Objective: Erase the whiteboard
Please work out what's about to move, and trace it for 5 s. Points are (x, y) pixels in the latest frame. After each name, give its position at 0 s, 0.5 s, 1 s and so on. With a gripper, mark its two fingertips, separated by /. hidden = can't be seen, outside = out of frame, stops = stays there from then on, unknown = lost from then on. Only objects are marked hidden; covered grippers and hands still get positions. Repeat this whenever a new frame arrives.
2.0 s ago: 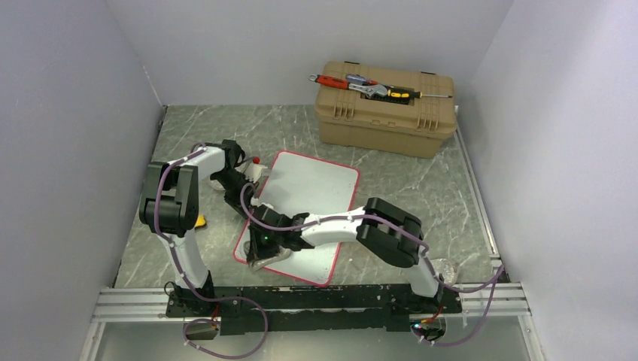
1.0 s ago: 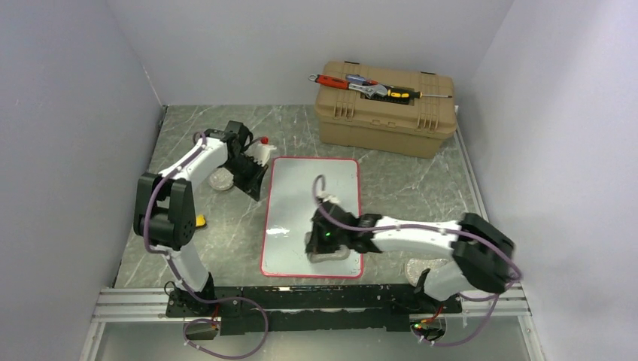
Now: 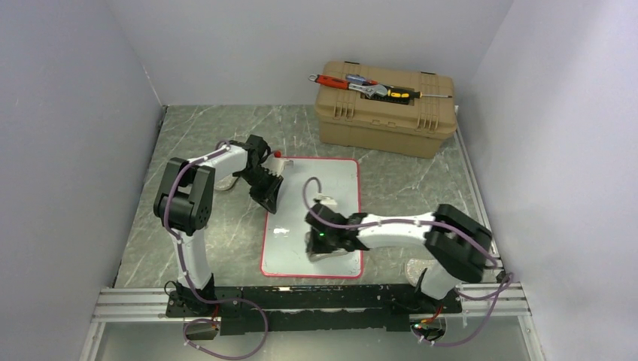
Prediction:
silver-grey wiping pad: (330, 248) (313, 261) (309, 258) (304, 254) (304, 248) (307, 240) (286, 235) (336, 265) (281, 261) (341, 269) (342, 273)
robot's right gripper: (308, 250)/(308, 250) (296, 267)/(296, 267) (261, 267)/(261, 267) (258, 263)/(258, 263) (299, 233)/(299, 233) (286, 237)/(286, 237) (265, 232)/(265, 232) (320, 269)/(320, 269) (256, 266)/(256, 266) (337, 269)/(337, 269) (314, 275)/(314, 275)

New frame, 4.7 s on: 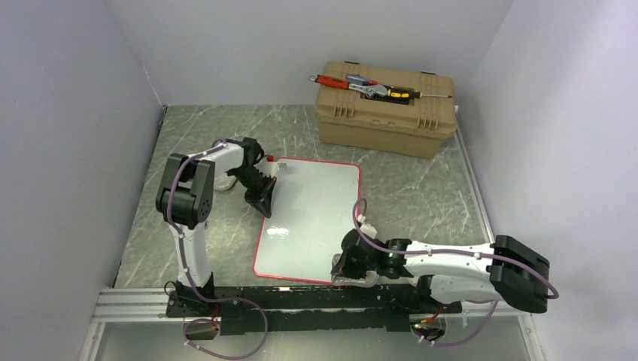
silver-grey wiping pad: (355, 272) (330, 273) (349, 272) (368, 271) (374, 269) (369, 267) (365, 267) (362, 269) (359, 271) (355, 271) (348, 269)
robot's right gripper: (336, 274)/(336, 274) (312, 278)/(312, 278) (337, 288)/(337, 288) (334, 275)/(334, 275) (355, 270)/(355, 270) (348, 262)/(348, 262) (339, 273)/(339, 273) (350, 277)/(350, 277) (334, 278)/(334, 278) (339, 273)/(339, 273) (336, 263)/(336, 263)

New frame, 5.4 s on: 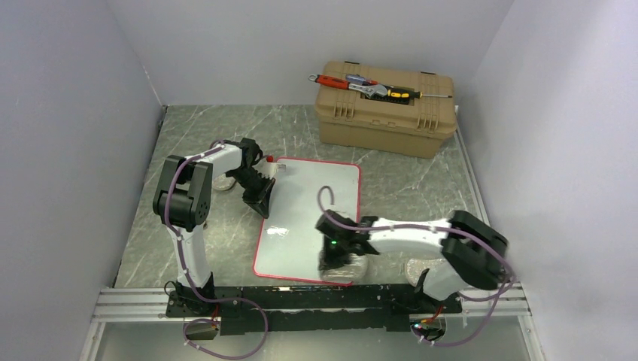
silver-grey wiping pad: (343, 267) (324, 259) (331, 252) (339, 244) (326, 241) (324, 245) (330, 238) (374, 220) (385, 215) stops
robot's left gripper: (267, 217)/(267, 217) (267, 217)/(267, 217) (267, 217)/(267, 217) (267, 217)/(267, 217) (266, 217)/(266, 217) (266, 217)/(266, 217) (263, 217)/(263, 217) (253, 209)/(253, 209) (243, 199)/(243, 199) (235, 184)/(236, 185) (226, 180)/(227, 180)
robot's right gripper: (322, 268)/(322, 268) (314, 269)/(314, 269) (304, 269)/(305, 269) (319, 237)/(319, 237) (259, 241)/(259, 241) (331, 252)/(331, 252) (288, 237)/(288, 237) (366, 206)/(366, 206) (376, 191)/(402, 202) (407, 184)/(434, 195) (427, 178)/(452, 194)

